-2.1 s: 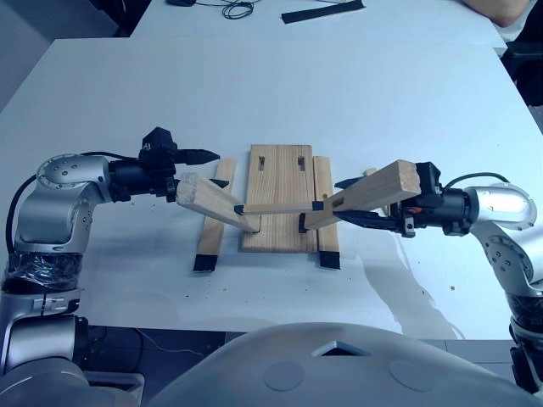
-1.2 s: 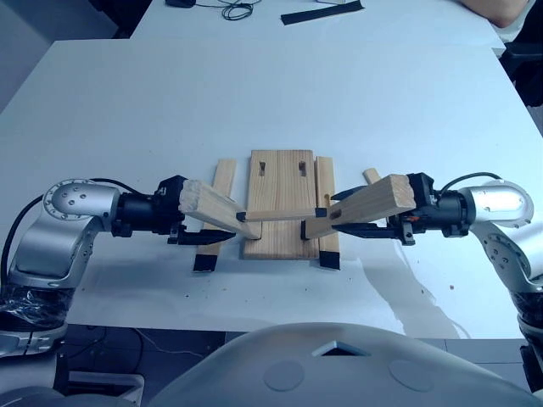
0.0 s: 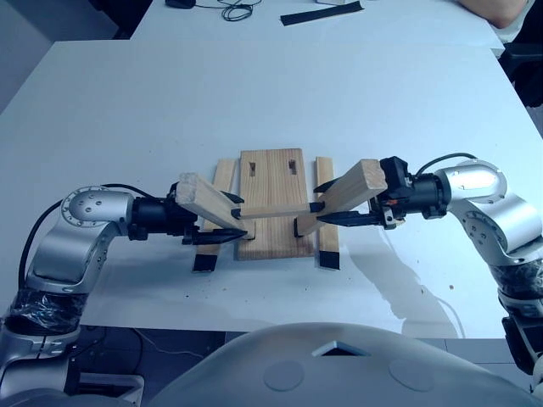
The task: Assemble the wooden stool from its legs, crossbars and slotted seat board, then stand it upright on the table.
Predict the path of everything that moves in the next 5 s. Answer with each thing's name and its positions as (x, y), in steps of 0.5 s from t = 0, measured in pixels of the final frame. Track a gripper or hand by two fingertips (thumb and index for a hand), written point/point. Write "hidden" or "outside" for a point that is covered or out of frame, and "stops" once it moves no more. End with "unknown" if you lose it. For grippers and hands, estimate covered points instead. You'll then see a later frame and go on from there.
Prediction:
slotted wooden seat board: (273, 203) (269, 202) (267, 198) (268, 194) (274, 200) (289, 199) (282, 196) (279, 193) stops
wooden stool leg: (214, 207) (213, 207) (210, 203) (208, 187) (207, 192) (218, 190) (227, 196) (226, 191) (222, 185) stops
wooden stool leg: (343, 198) (332, 195) (324, 185) (320, 179) (324, 199) (336, 202) (342, 187) (339, 182) stops
wooden crossbar with two taped ends: (277, 210) (273, 209) (269, 202) (266, 193) (268, 205) (278, 206) (285, 201) (282, 197) (278, 193) stops
slotted wooden leg with taped end: (327, 213) (327, 213) (327, 213) (328, 213) (328, 213) (338, 216) (343, 216) stops
left gripper: (244, 201)/(248, 232) (244, 202)/(249, 232) (242, 198)/(248, 227) (238, 189)/(247, 215) (240, 193)/(249, 220) (248, 198)/(260, 227) (250, 201)/(260, 228) (209, 169)/(224, 190) (173, 123)/(195, 140) (197, 53)/(231, 74) (222, 21)/(261, 45)
right gripper: (313, 191)/(316, 218) (302, 191)/(306, 218) (297, 182)/(301, 209) (294, 177)/(298, 202) (295, 199)/(296, 229) (302, 201)/(298, 235) (316, 191)/(309, 226) (350, 166)/(338, 197) (378, 125)/(359, 151) (366, 36)/(337, 54) (332, 0)/(296, 22)

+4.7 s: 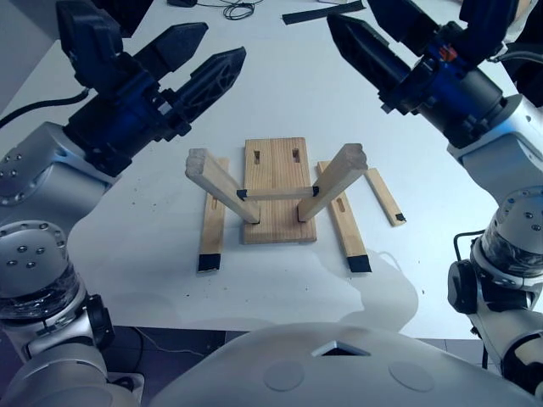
slotted wooden seat board: (278, 190) (278, 190) (281, 188) (281, 185) (281, 185) (283, 185) (294, 174) (294, 178) (297, 182) stops
wooden stool leg: (222, 185) (222, 185) (224, 185) (222, 179) (222, 178) (225, 176) (237, 163) (243, 166) (247, 173) stops
wooden stool leg: (334, 181) (334, 181) (333, 183) (331, 181) (332, 179) (336, 175) (343, 163) (350, 173) (355, 177) stops
wooden crossbar with two taped ends: (278, 193) (278, 193) (280, 192) (278, 188) (278, 188) (281, 186) (290, 174) (296, 180) (300, 185) stops
slotted wooden leg with taped end: (344, 216) (344, 216) (344, 216) (344, 216) (344, 216) (344, 216) (345, 217) (343, 216) (343, 216) (358, 215) (388, 211)
short wooden crossbar: (384, 197) (384, 197) (384, 197) (384, 197) (384, 197) (384, 197) (384, 197) hidden hidden (387, 197) (399, 196)
left gripper: (207, 25)/(245, 48) (232, 18)/(272, 43) (250, 72)/(283, 98) (190, 84)/(232, 100) (130, 128)/(183, 140) (157, 129)/(207, 143) (181, 117)/(229, 137) (187, 122)/(232, 147) (189, 134)/(230, 160) (190, 135)/(230, 162) (197, 139)/(236, 168)
right gripper: (361, 0)/(327, 15) (313, 0)/(276, 26) (310, 65)/(285, 100) (395, 46)/(355, 57) (459, 90)/(407, 93) (412, 115)/(365, 122) (393, 111)/(348, 118) (384, 137)/(343, 146) (374, 155)/(338, 173) (377, 163)/(346, 190) (393, 162)/(366, 188)

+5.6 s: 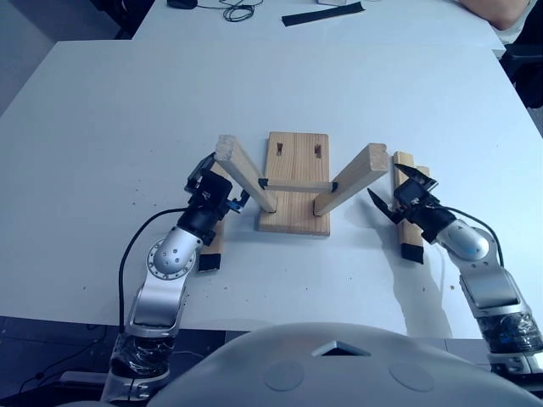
slotted wooden seat board: (297, 182) (312, 188) (310, 187) (297, 186) (282, 199) (280, 199) (287, 199) (294, 197) (301, 196) (298, 205) (295, 214)
wooden stool leg: (245, 172) (283, 188) (312, 192) (334, 188) (352, 182) (351, 182) (363, 163) (314, 128) (255, 107) (254, 115) (250, 123)
wooden stool leg: (353, 179) (388, 173) (393, 153) (371, 126) (329, 113) (328, 113) (318, 105) (326, 103) (341, 104) (341, 114) (340, 123)
wooden crossbar with two taped ends: (298, 185) (332, 189) (347, 181) (345, 165) (331, 155) (330, 155) (332, 143) (315, 128) (298, 120) (298, 129) (295, 137)
left gripper: (216, 152)/(252, 182) (255, 154)/(281, 191) (278, 153)/(303, 189) (292, 149)/(319, 181) (279, 132)/(306, 166) (229, 110)/(254, 141) (245, 127)/(260, 157) (257, 148)/(266, 180) (261, 164)/(268, 197) (254, 168)/(262, 201) (243, 164)/(256, 197)
right gripper: (395, 164)/(367, 188) (383, 199)/(372, 234) (371, 200)/(362, 235) (360, 179)/(346, 208) (365, 172)/(347, 197) (362, 202)/(349, 234) (334, 216)/(323, 248) (336, 197)/(322, 226) (353, 179)/(337, 207) (349, 185)/(335, 215) (353, 186)/(338, 217)

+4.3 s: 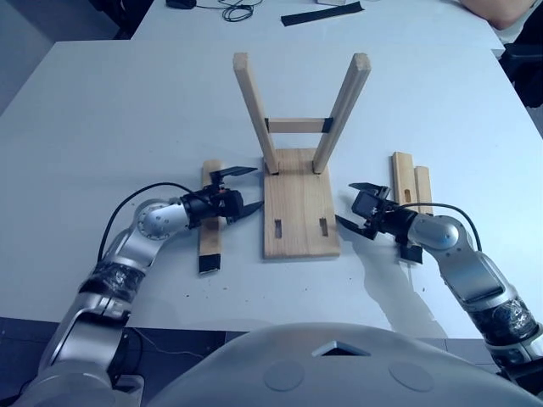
slotted wooden seat board: (299, 202) (296, 210) (294, 219) stops
wooden stool leg: (255, 112) (252, 120) (248, 127) stops
wooden stool leg: (342, 111) (341, 120) (340, 128) stops
wooden crossbar with two taped ends: (299, 125) (296, 134) (293, 142) stops
short wooden crossbar: (424, 195) (424, 195) (424, 195) (424, 195) (424, 195) (426, 196) (427, 197) (427, 190) (398, 174) (361, 157) (325, 139)
left gripper: (258, 169)/(264, 202) (248, 166)/(258, 199) (237, 163)/(252, 196) (185, 143)/(220, 166) (136, 159)/(187, 157) (148, 159)/(199, 157) (155, 159)/(204, 157) (145, 142)/(195, 143) (188, 133)/(230, 143) (245, 125)/(278, 146) (302, 118)/(325, 149)
right gripper: (348, 185)/(334, 215) (352, 186)/(337, 216) (356, 187)/(339, 218) (416, 170)/(385, 190) (472, 181)/(428, 186) (458, 196)/(417, 201) (452, 200)/(417, 204) (441, 197)/(422, 199) (412, 183)/(399, 189) (380, 166)/(371, 178) (347, 150)/(342, 167)
human hand: outside outside (417, 1)/(412, 4) (413, 1)/(409, 5) (406, 1)/(401, 6) stops

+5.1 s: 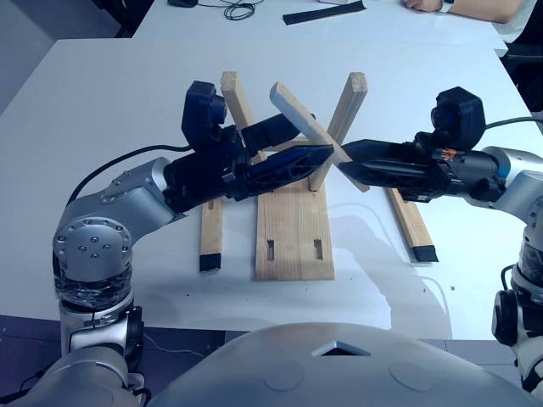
slotted wooden leg with taped end: (211, 215) (211, 215) (211, 215) (211, 215) (211, 215) (211, 215) (212, 215) (212, 220) (214, 228) (216, 230) (217, 237)
short wooden crossbar: (317, 136) (314, 147) (311, 157) (307, 168) (261, 172) (207, 174) (191, 194) (191, 199) (195, 205) (199, 203) (204, 216)
left gripper: (314, 116)/(334, 150) (318, 124)/(332, 151) (322, 131)/(331, 152) (326, 138)/(328, 155) (278, 147)/(280, 164) (221, 156)/(226, 173) (203, 181)/(207, 197) (204, 187)/(206, 204) (209, 194)/(210, 211) (215, 192)/(216, 208) (226, 212)/(227, 231)
right gripper: (340, 147)/(336, 165) (336, 156)/(333, 175) (332, 166)/(329, 186) (328, 175)/(326, 196) (346, 171)/(341, 192) (367, 166)/(359, 186) (368, 170)/(358, 189) (363, 175)/(353, 195) (361, 178)/(350, 198) (356, 183)/(346, 203) (350, 187)/(341, 207)

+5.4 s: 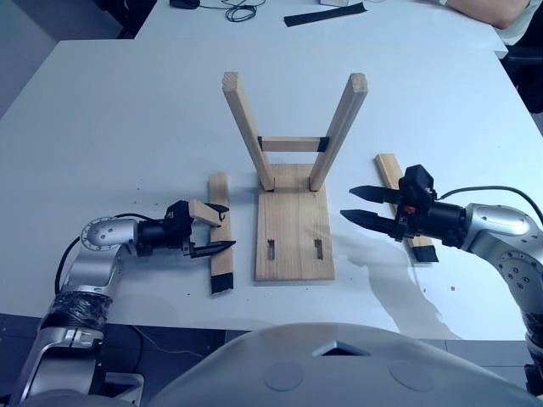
slotted wooden leg with taped end: (221, 233) (221, 226) (221, 226) (220, 225) (219, 222) (219, 220) (219, 220) (219, 220) (219, 220) (217, 202) (213, 174)
short wooden crossbar: (205, 214) (206, 207) (204, 206) (204, 203) (202, 200) (200, 199) (200, 199) (200, 199) (200, 199) (218, 194) (247, 187)
left gripper: (229, 209)/(236, 242) (230, 194)/(239, 227) (231, 184)/(241, 218) (229, 168)/(240, 201) (230, 166)/(241, 197) (228, 158)/(238, 189) (222, 141)/(231, 173) (224, 132)/(234, 162) (220, 106)/(228, 139) (222, 106)/(231, 138) (236, 135)/(245, 159)
right gripper: (349, 191)/(340, 212) (346, 192)/(338, 214) (346, 193)/(337, 215) (342, 196)/(333, 218) (342, 197)/(333, 219) (342, 198)/(333, 220) (343, 199)/(333, 221) (343, 200)/(333, 222) (341, 198)/(331, 221) (338, 198)/(329, 221) (335, 201)/(327, 223)

